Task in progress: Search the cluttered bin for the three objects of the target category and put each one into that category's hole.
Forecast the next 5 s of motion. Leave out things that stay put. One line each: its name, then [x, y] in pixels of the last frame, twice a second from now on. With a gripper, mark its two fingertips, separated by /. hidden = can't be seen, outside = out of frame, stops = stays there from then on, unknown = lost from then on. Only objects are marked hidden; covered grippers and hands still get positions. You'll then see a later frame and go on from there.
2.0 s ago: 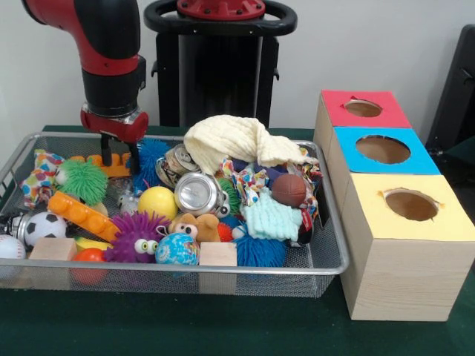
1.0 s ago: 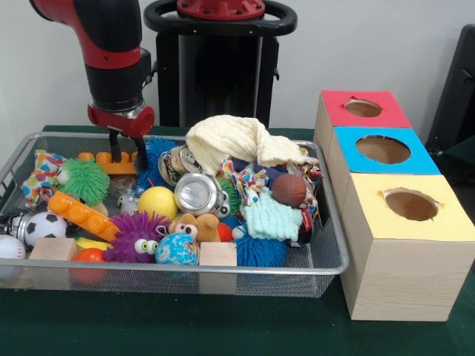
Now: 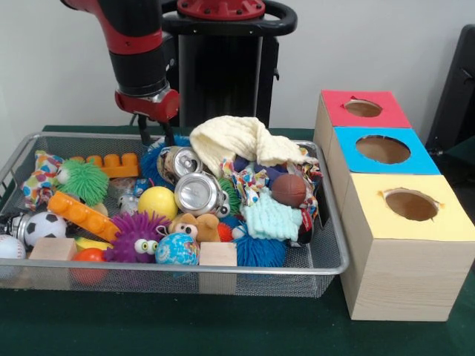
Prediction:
blue spiky ball: [166, 160] [167, 161] [167, 161] [167, 157] [167, 142] [149, 147] [111, 157] [63, 159] [29, 167] [33, 183] [32, 189]
crushed beige can: [180, 165] [180, 165] [178, 171] [175, 182] stops
gripper: [167, 149]/[149, 144] [171, 148]/[156, 145] [163, 146]/[163, 146] [161, 142]/[161, 142] [161, 125]/[161, 125] [141, 131]/[141, 131] [96, 145]/[96, 145] [47, 141]/[47, 141] [11, 149]/[11, 149] [23, 166]/[23, 166] [28, 170]/[23, 169]

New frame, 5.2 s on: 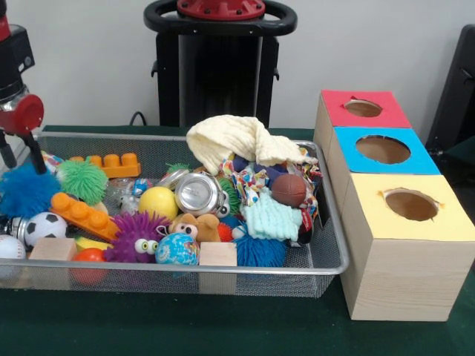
orange toy block: [103, 166] [103, 166] [103, 166] [103, 166] [103, 166] [103, 166] [103, 166] [103, 166] [102, 166] [96, 167] [88, 167]
gripper: [34, 172]/[12, 168] [37, 169]/[14, 166] [52, 137]/[28, 133] [64, 136]/[40, 132] [74, 158]/[52, 153] [128, 155]/[109, 149] [159, 154]/[141, 148] [161, 164]/[143, 158] [158, 161]/[140, 154] [147, 160]/[128, 153] [138, 160]/[119, 153]

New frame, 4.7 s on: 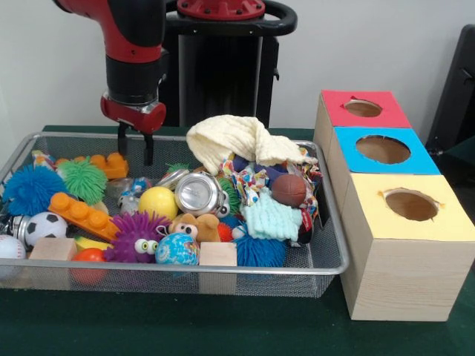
gripper: [143, 161]/[124, 154] [134, 160]/[116, 152] [133, 164]/[115, 157] [131, 165]/[113, 158] [124, 162]/[105, 155] [131, 170]/[113, 163] [137, 176]/[121, 168] [143, 181]/[128, 172] [150, 184]/[136, 175] [151, 192]/[137, 182] [150, 193]/[136, 184]

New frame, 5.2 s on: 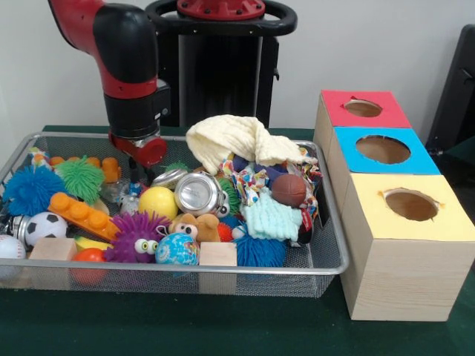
crushed clear plastic bottle: [121, 191] [118, 191] [119, 190] [119, 190] [115, 192] [109, 192] [103, 188] [100, 187] [100, 187] [99, 190] [97, 193]
gripper: [149, 192]/[137, 184] [146, 191]/[146, 191] [146, 190]/[146, 190] [148, 185]/[148, 185] [143, 186]/[143, 186] [123, 191]/[123, 191] [117, 194]/[117, 194] [114, 196]/[114, 196] [114, 197]/[114, 197] [114, 196]/[114, 196] [109, 203]/[109, 203]

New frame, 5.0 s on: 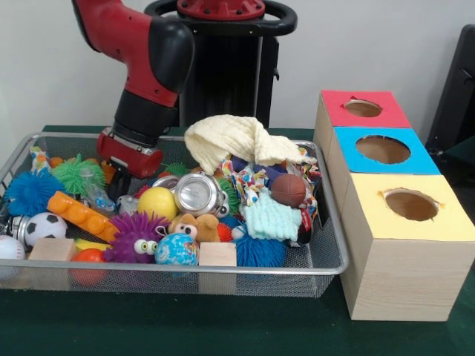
crushed clear plastic bottle: [97, 193] [108, 196] [109, 194] [102, 194] [97, 194] [96, 195] [96, 195] [96, 195] [99, 197] [102, 198] [104, 199]
gripper: [110, 203]/[110, 203] [103, 208]/[103, 208] [102, 204]/[102, 204] [108, 197]/[96, 191] [126, 187]/[108, 177] [127, 175]/[109, 165] [114, 161]/[94, 151] [78, 187]/[59, 178] [68, 208]/[49, 200] [75, 211]/[56, 204] [77, 210]/[57, 203]

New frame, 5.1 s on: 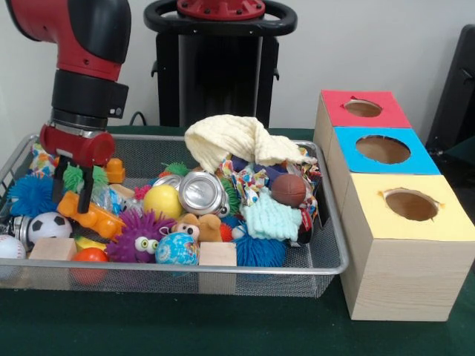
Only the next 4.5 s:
long orange toy block: [91, 215] [91, 213] [91, 213] [95, 208] stops
gripper: [77, 210]/[57, 202] [79, 206]/[59, 199] [79, 206]/[60, 199] [88, 201]/[67, 192] [93, 192]/[71, 184] [93, 191]/[71, 182] [94, 185]/[73, 177] [116, 155]/[92, 146] [101, 142]/[78, 133] [86, 161]/[65, 152]

